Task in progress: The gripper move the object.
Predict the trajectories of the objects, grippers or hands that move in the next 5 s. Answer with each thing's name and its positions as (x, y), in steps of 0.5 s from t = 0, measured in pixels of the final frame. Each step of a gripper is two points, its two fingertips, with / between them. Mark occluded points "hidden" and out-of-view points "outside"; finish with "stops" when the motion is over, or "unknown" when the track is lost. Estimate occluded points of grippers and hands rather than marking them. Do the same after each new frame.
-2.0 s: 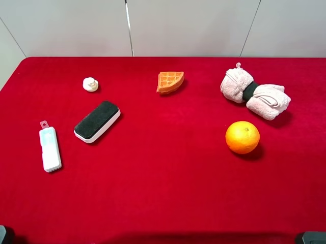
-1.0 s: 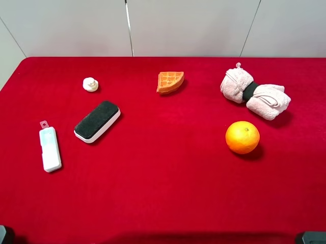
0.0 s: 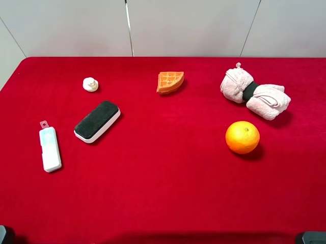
black robot gripper: outside outside outside (0, 117)/(2, 114) (0, 86)/(28, 84) (1, 63)/(44, 62) (12, 57)/(54, 56) (25, 56)/(63, 56) (44, 65)/(78, 68) (62, 74)/(92, 80) (68, 80)/(97, 85)

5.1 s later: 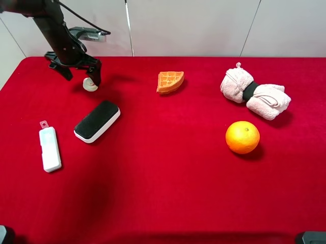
small white figurine: (90, 84) (90, 84) (90, 85) (91, 85) (91, 84) (90, 76) (92, 72) (110, 76) (133, 84) (155, 92) (174, 101)
black robot gripper: (69, 80)/(98, 86) (77, 83)/(99, 87) (83, 85)/(100, 89) (86, 86)/(98, 89) (85, 85)/(98, 88) (84, 77)/(97, 80) (85, 72)/(99, 75) (103, 76)/(118, 80) (127, 83)/(141, 89) (148, 90)/(163, 97) (167, 99)/(182, 107)

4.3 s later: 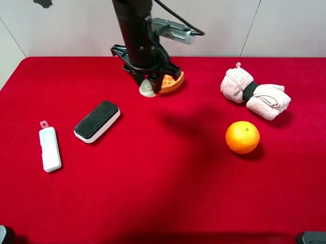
small white figurine: (148, 88) (167, 98) (186, 107) (198, 118) (203, 130) (205, 136) stops
black robot gripper: (142, 87)/(156, 94) (161, 96)/(175, 104) (179, 105)/(194, 113) (192, 115)/(206, 124) (198, 127)/(210, 136) (199, 133)/(212, 142) (195, 130)/(216, 144) (192, 128)/(219, 145) (188, 125)/(219, 146) (184, 114)/(217, 136) (173, 94)/(212, 120)

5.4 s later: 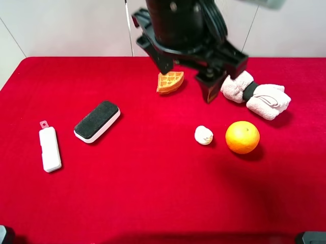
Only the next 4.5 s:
black robot gripper: (164, 74)/(208, 103) (150, 28)/(203, 56) outside outside outside outside outside outside outside outside

